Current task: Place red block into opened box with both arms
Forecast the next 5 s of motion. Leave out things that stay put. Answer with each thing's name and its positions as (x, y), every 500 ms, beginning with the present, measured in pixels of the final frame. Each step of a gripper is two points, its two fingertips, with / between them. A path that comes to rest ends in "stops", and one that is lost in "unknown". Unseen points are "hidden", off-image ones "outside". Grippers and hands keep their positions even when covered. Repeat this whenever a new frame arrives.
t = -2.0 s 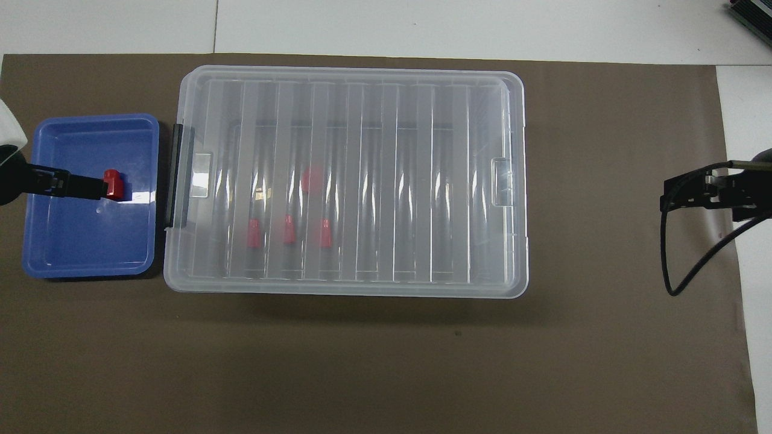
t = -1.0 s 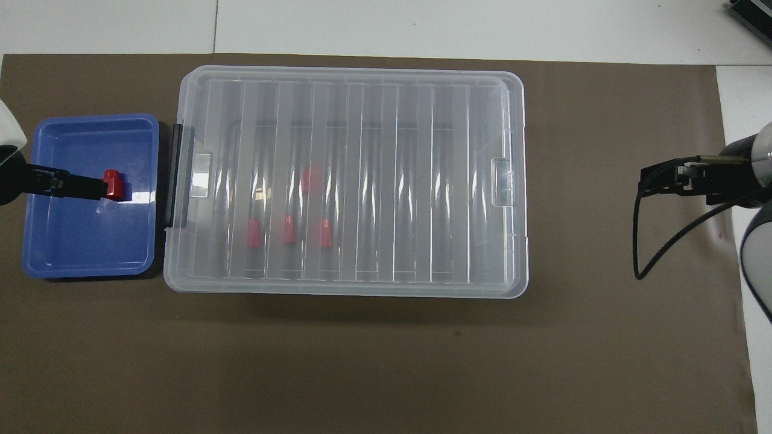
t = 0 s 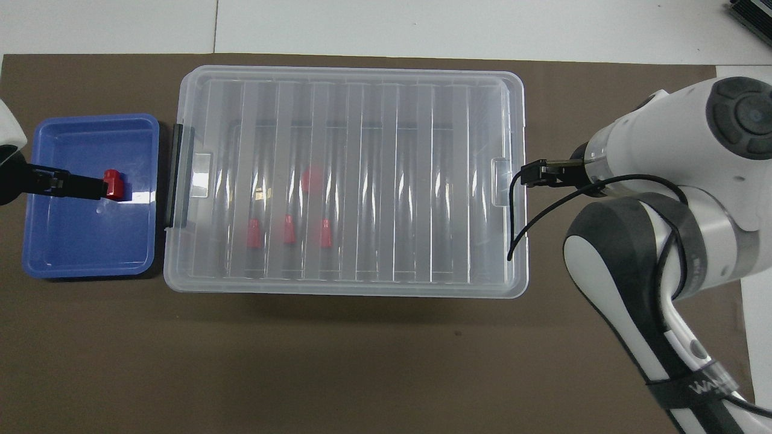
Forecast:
clear plastic lid: (349, 181) (349, 181) (349, 181) (364, 181) (398, 181) (450, 183) (480, 184) stops
robot's left gripper: (99, 187)/(39, 178) (99, 187)/(39, 178) (99, 187)/(39, 178) (99, 187)/(39, 178) (99, 187)/(39, 178) (99, 187)/(39, 178) (96, 186)/(35, 177) (65, 185)/(3, 180) (45, 187)/outside (50, 197)/outside (80, 194)/(27, 196)
robot's right gripper: (578, 183)/(526, 181) (558, 185)/(508, 184) (565, 187)/(515, 186) (582, 183)/(532, 184) (617, 178)/(567, 184) (659, 176)/(609, 188) (693, 174)/(644, 191) (699, 171)/(650, 189) (699, 185)/(641, 193) (723, 191)/(661, 189) (758, 199)/(688, 194)

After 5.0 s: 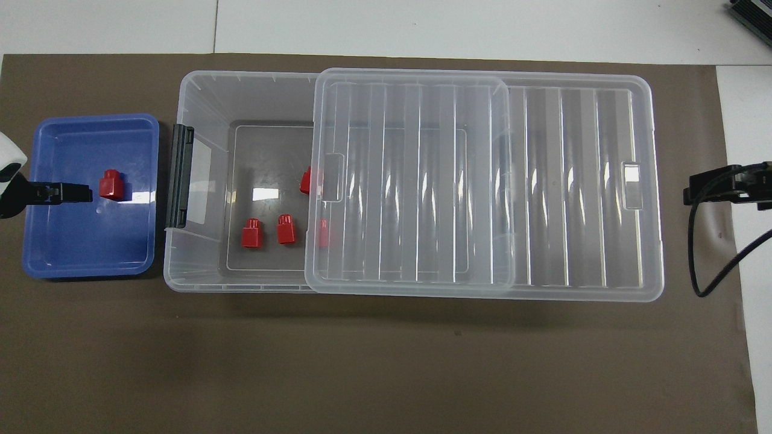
red block: (112, 184) (112, 184) (112, 184) (112, 184) (113, 184) (113, 184) (91, 178) (92, 173) (199, 161) (230, 151) (262, 163)
robot's left gripper: (83, 194)/(30, 196) (111, 197)/(64, 200) (129, 196)/(86, 201) (130, 188)/(86, 191) (129, 186)/(88, 187) (120, 186)/(104, 187) (105, 181)/(88, 181) (107, 169)/(90, 173) (214, 156)/(197, 164) (245, 143)/(229, 151) (276, 163)/(261, 168)
robot's right gripper: (759, 200)/(689, 195) (751, 207)/(682, 203) (749, 210)/(680, 206) stops

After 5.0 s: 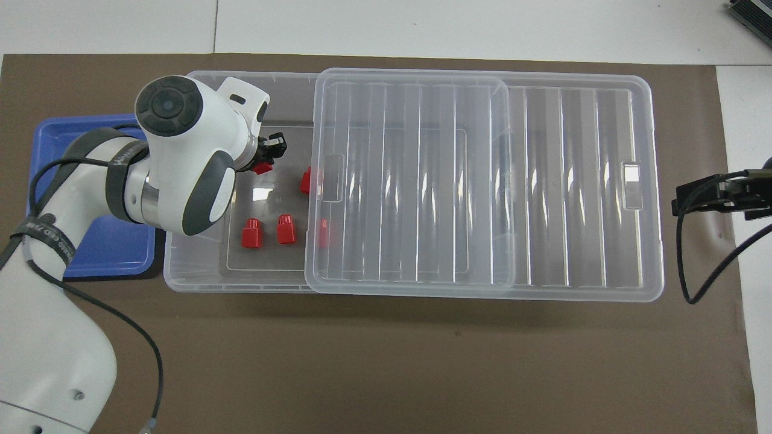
red block: (262, 163) (269, 175) stops
robot's left gripper: (275, 161)/(260, 167) (276, 170)/(261, 175) (273, 171)/(259, 176) (274, 173)/(259, 178) (274, 172)/(260, 177) (281, 171)/(249, 181) (277, 165)/(244, 176) (268, 153)/(232, 168) (233, 153)/(185, 174) (141, 158)/(80, 171) (44, 178)/outside
robot's right gripper: (746, 212)/(678, 208) (746, 212)/(678, 208) (744, 209)/(676, 205) (744, 201)/(676, 197) (726, 192)/(683, 189) (713, 169)/(692, 167) (706, 155)/(691, 153) (690, 155)/(689, 155) (683, 159)/(682, 159) (672, 160)/(671, 160) (659, 161)/(659, 161)

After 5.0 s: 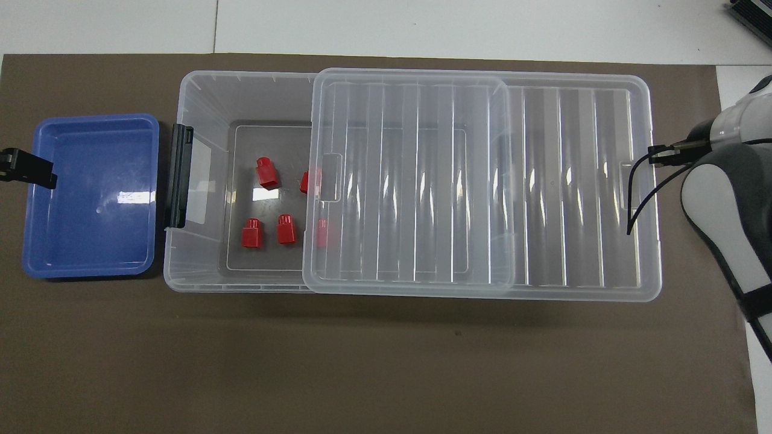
clear plastic lid: (481, 184) (471, 183) (428, 182) (379, 181) (354, 181) stops
robot's left gripper: (45, 180)/outside (44, 181)/outside (46, 180)/outside (61, 179)/outside (48, 180)/outside (54, 180)/outside (63, 180)/outside (69, 179)/(2, 172) (62, 180)/outside (48, 188)/outside (46, 188)/outside
robot's right gripper: (658, 161)/(658, 161) (635, 160)/(635, 160) (597, 166)/(596, 166) (556, 172)/(556, 172) (535, 178)/(535, 178) (534, 179)/(533, 179) (570, 183)/(569, 183) (638, 175)/(600, 173) (707, 187)/(642, 179) (738, 217)/(669, 206) (739, 218)/(670, 207)

